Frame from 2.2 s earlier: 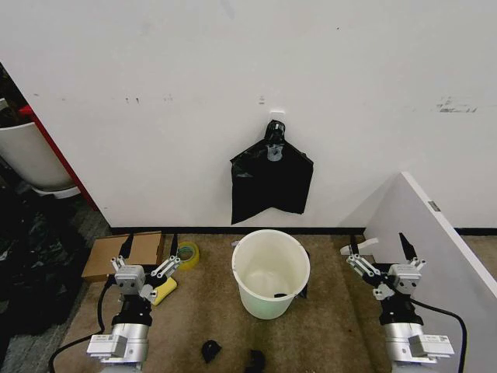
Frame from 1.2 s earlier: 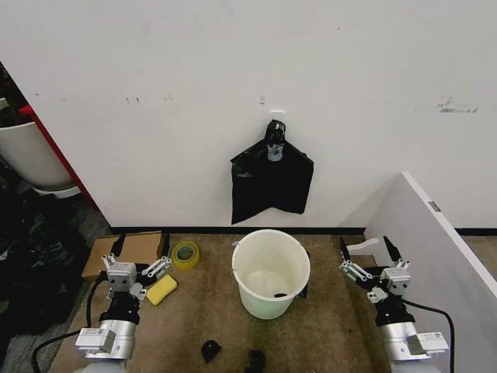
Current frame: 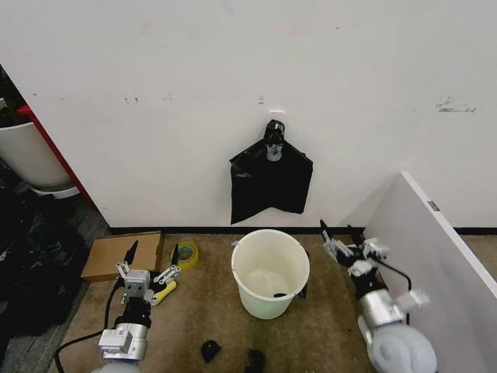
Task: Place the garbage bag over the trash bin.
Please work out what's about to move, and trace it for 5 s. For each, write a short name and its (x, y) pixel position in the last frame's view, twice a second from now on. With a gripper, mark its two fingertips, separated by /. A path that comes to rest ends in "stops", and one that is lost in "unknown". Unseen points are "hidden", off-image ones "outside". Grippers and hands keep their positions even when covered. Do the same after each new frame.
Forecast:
black garbage bag: (271, 176) (271, 176) (271, 176) (271, 176) (271, 176) (271, 176) (271, 176) (274, 178) (276, 180) (272, 191) (274, 195)
robot's left gripper: (138, 244)/(175, 247) (130, 250)/(169, 252) (130, 254)/(169, 256) (129, 253)/(168, 253) (128, 252)/(167, 253) (128, 254)/(168, 254) (129, 254)/(168, 254) (133, 256)/(172, 256) stops
robot's right gripper: (345, 225)/(322, 222) (300, 193)/(289, 183) (288, 174)/(281, 160) (285, 166)/(278, 151) (278, 157)/(273, 144) (276, 153)/(274, 149) (279, 155)/(279, 154) (286, 188)/(286, 188) (284, 222)/(284, 222) (274, 256)/(274, 256) (269, 276)/(268, 276)

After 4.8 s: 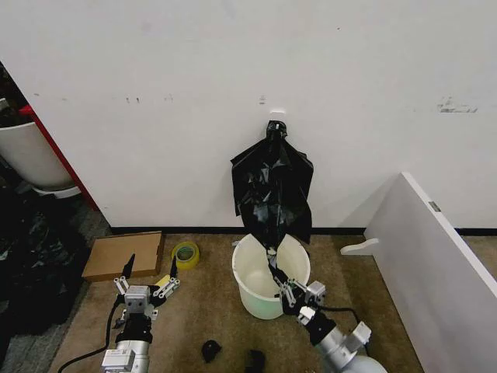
robot's left gripper: (135, 257)/(173, 258) (137, 257)/(175, 259) (139, 259)/(176, 261) (142, 259)/(179, 262) (177, 238)/(211, 247) (219, 207)/(247, 222) (246, 195)/(270, 214) (243, 198)/(265, 217) (253, 204)/(262, 212) (254, 208)/(254, 208) (239, 189)/(239, 189)
robot's right gripper: (270, 269)/(269, 269) (269, 280)/(269, 280) (270, 284)/(270, 284) (268, 284)/(268, 284) (264, 260)/(264, 260) (267, 258)/(267, 258) (267, 256)/(267, 256) (269, 257)/(269, 257) (271, 254)/(271, 254) (271, 250)/(271, 250) (282, 250)/(275, 253)

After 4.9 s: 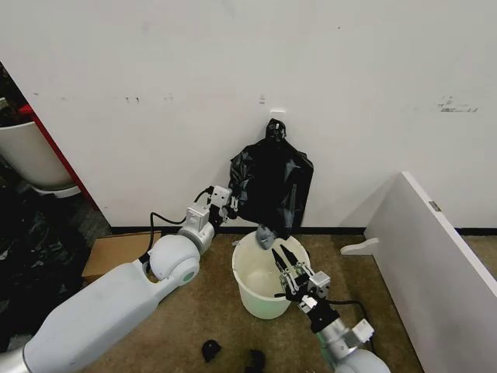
black garbage bag: (268, 190) (259, 185) (260, 185) (260, 185) (260, 187) (262, 193) (268, 203) (275, 224) (273, 235) (267, 232) (270, 238)
robot's left gripper: (240, 189)/(240, 189) (236, 192)/(236, 192) (237, 192)/(237, 192) (238, 193)/(238, 193) (237, 193)/(237, 194) (230, 194)/(230, 194) (221, 202)/(221, 202) (235, 217)/(235, 218) (226, 202)/(226, 202) (224, 203)/(224, 203) (221, 237)/(221, 237)
robot's right gripper: (280, 249)/(274, 252) (307, 234)/(285, 241) (300, 215)/(272, 227) (289, 201)/(265, 212) (287, 201)/(278, 204) (285, 198)/(285, 198) (291, 198)/(291, 198) (301, 203)/(301, 203) (288, 196)/(288, 196) (280, 198)/(280, 198) (296, 233)/(296, 233)

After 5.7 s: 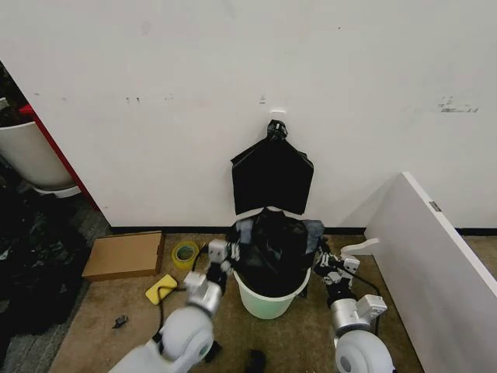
black garbage bag: (275, 246) (275, 255) (275, 264) (274, 275) (271, 280) (268, 280) (267, 280) (268, 281) stops
robot's left gripper: (237, 236)/(237, 236) (243, 243)/(243, 243) (225, 269)/(225, 269) (218, 282)/(219, 282) (208, 288)/(208, 288) (204, 288)/(204, 288) (197, 288)/(202, 289) (183, 286)/(206, 287) (174, 285)/(205, 283) (158, 286)/(189, 283) (169, 281)/(200, 279)
robot's right gripper: (318, 241)/(318, 241) (326, 247)/(326, 246) (326, 282)/(326, 282) (324, 298)/(324, 298) (317, 303)/(317, 303) (315, 294)/(315, 294) (316, 299)/(311, 299) (330, 306)/(307, 307) (342, 303)/(312, 306) (351, 306)/(321, 307) (346, 290)/(315, 295)

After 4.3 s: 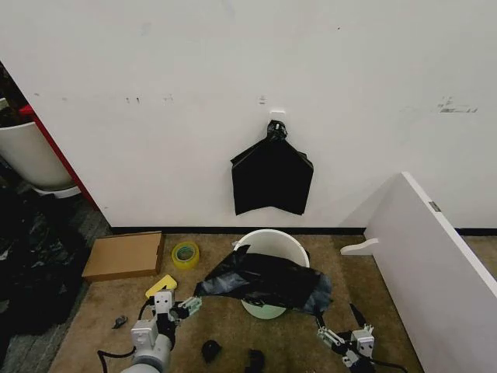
black garbage bag: (268, 280) (266, 284) (267, 284) (266, 284) (266, 284) (266, 284) (266, 284) (266, 284) (273, 289) (275, 281) (272, 268)
white trash bin: (270, 273) (270, 273) (270, 273) (270, 273) (270, 273) (270, 273) (270, 273) (270, 273) (272, 274) (276, 267) (280, 261)
robot's left gripper: (168, 288)/(199, 285) (166, 286)/(197, 283) (178, 281)/(209, 283) (196, 283)/(225, 287) (195, 289)/(226, 295) (187, 290)/(221, 294) (186, 293)/(221, 297) (188, 298)/(223, 301) (190, 298)/(224, 300) (190, 296)/(224, 299) (192, 292)/(226, 296)
robot's right gripper: (348, 305)/(317, 308) (348, 301)/(317, 303) (337, 279)/(306, 287) (329, 268)/(299, 278) (321, 242)/(297, 251) (306, 233)/(287, 242) (299, 238)/(282, 246) (292, 241)/(286, 245) (289, 246)/(288, 246) (300, 238)/(300, 238) (315, 243)/(314, 243)

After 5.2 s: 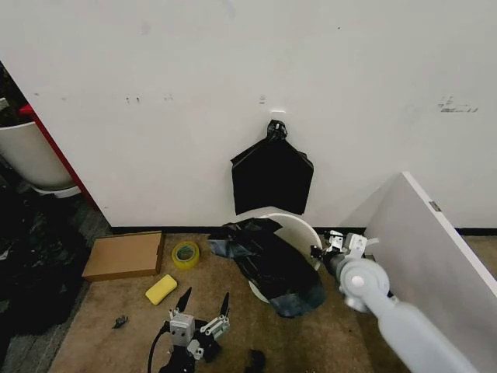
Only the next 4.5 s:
black garbage bag: (271, 263) (268, 273) (266, 279) (263, 280) (264, 280) (264, 280) (264, 280) (264, 280) (264, 280) (264, 286)
white trash bin: (281, 258) (282, 265) (280, 271) (278, 272) (279, 272) (279, 272) (279, 272) (279, 272) (279, 272) (282, 279)
robot's left gripper: (192, 291)/(227, 295) (189, 288)/(223, 291) (189, 287)/(223, 291) (191, 289)/(224, 292) (195, 290)/(227, 293) (216, 278)/(245, 280) (232, 281)/(257, 281) (240, 277)/(260, 276) (239, 276)/(258, 275) (246, 283)/(250, 283)
robot's right gripper: (311, 247)/(311, 247) (317, 264)/(316, 264) (314, 274)/(313, 274) (314, 280)/(307, 275) (338, 266)/(315, 256) (349, 259)/(319, 250) (354, 262)/(323, 252) (354, 266)/(323, 256) stops

